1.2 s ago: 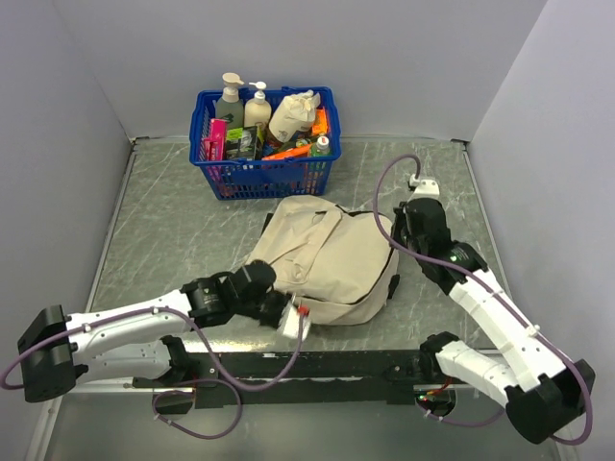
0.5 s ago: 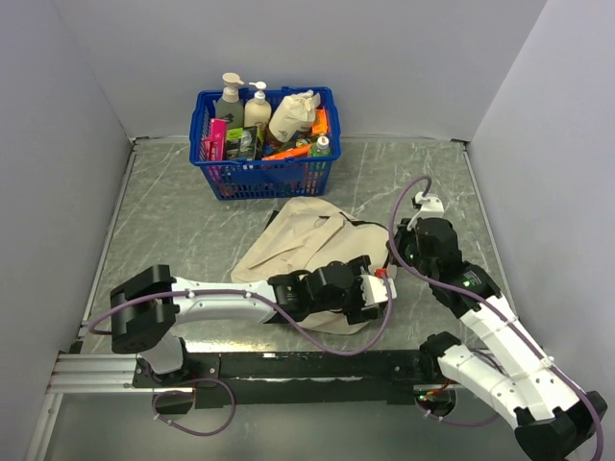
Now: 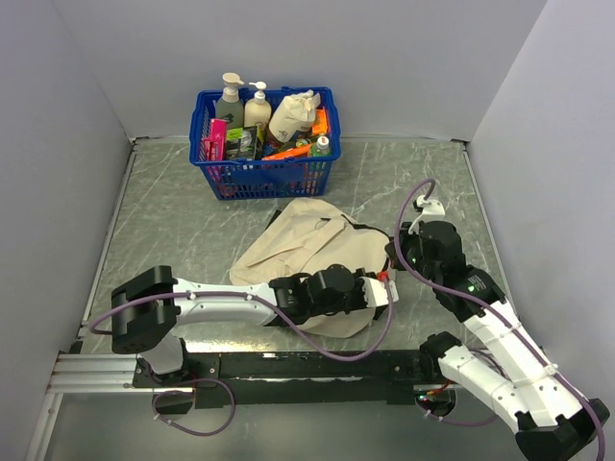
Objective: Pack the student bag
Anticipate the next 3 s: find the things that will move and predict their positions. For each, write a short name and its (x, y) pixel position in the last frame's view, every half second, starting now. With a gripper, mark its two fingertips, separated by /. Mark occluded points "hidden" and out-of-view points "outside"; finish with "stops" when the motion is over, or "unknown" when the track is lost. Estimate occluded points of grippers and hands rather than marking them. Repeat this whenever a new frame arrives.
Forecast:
beige backpack: (315, 267) (318, 276) (310, 280) (301, 277) (311, 267) stops
robot's left gripper: (375, 286)/(376, 290) (364, 314)/(364, 314) (339, 330)/(339, 330) (333, 324)/(324, 332) (340, 199)/(343, 240) (253, 211)/(267, 239) (242, 244)/(256, 268)
robot's right gripper: (387, 246)/(387, 246) (398, 246)/(398, 246) (383, 236)/(383, 236) (360, 225)/(360, 225) (383, 168)/(401, 173) (356, 233)/(380, 235) (369, 273)/(378, 275)

